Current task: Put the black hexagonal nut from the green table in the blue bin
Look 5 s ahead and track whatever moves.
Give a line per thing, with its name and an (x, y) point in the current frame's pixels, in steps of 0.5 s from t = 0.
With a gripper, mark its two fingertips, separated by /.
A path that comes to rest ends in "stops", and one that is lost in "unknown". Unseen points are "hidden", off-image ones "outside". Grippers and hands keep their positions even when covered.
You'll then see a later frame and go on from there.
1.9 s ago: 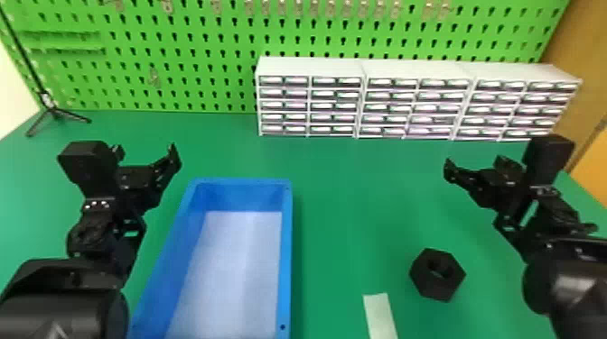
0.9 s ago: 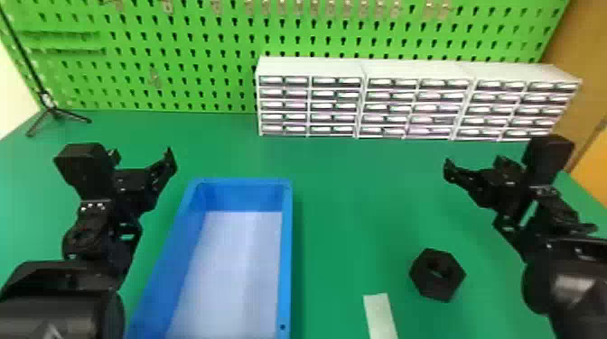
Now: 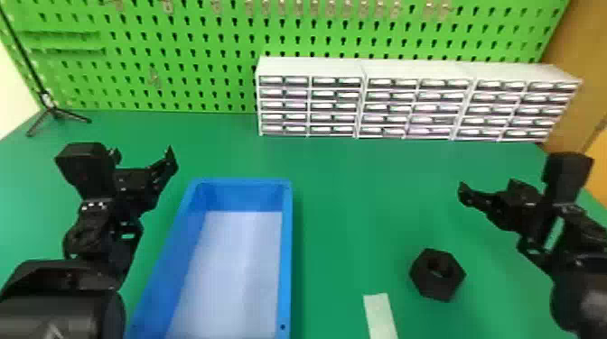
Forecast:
robot's right gripper: (461, 180)/(507, 178) (473, 208)/(518, 202) (477, 227)/(518, 213) (489, 251)/(523, 227) (490, 283)/(513, 249) (481, 297)/(499, 260) (477, 296)/(495, 258) (477, 297)/(495, 259) (476, 296)/(493, 258) (476, 295)/(493, 257) (471, 292)/(488, 254)

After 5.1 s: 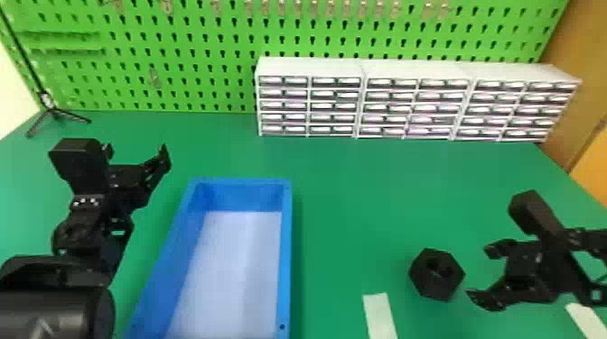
black hexagonal nut: (437, 275) (437, 275) (437, 275) (437, 275) (437, 275) (434, 275) (435, 277) (437, 273) (437, 262) (427, 239) (386, 217)
robot's right gripper: (465, 291)/(482, 253) (434, 294)/(448, 252) (428, 309)/(440, 264) (423, 313)/(434, 269) (419, 312)/(430, 270) (416, 310)/(425, 277) (420, 295)/(423, 285) (422, 293)/(425, 282) (426, 277)/(429, 267) (416, 251)/(419, 242) (372, 227)/(375, 219)

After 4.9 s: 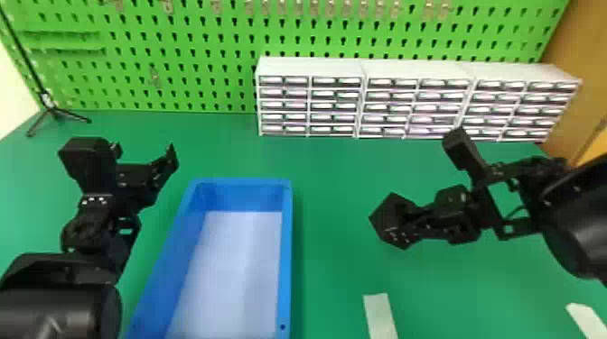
black hexagonal nut: (396, 220) (344, 207) (297, 196) (258, 197) (231, 209) (220, 219) (189, 309) (182, 328) stops
robot's right gripper: (383, 231)/(385, 223) (330, 217)/(332, 209) (283, 207)/(286, 198) (237, 217)/(240, 206) (215, 228)/(217, 216) (207, 238)/(209, 226) (212, 245)/(218, 207) (221, 245)/(229, 195) (233, 230)/(244, 184) (269, 190)/(286, 153) (310, 160)/(335, 135)

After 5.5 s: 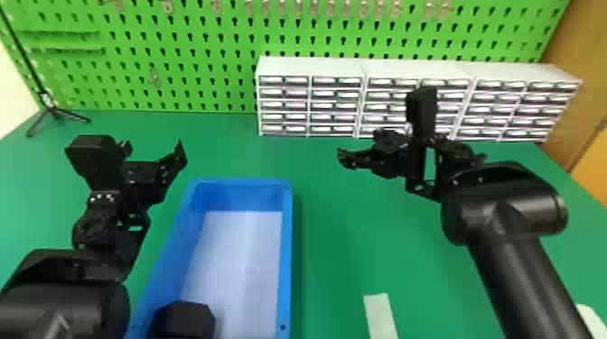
robot's left gripper: (134, 141)/(180, 141) (137, 143)/(183, 143) (141, 145)/(187, 144) (141, 149)/(187, 147) (144, 151)/(189, 150) (145, 149)/(190, 148) stops
robot's right gripper: (338, 147)/(371, 131) (367, 147)/(406, 140) (380, 151)/(422, 146) (387, 154)/(432, 151) (390, 157)/(434, 155) (391, 158)/(436, 155) (391, 161)/(436, 158) stops

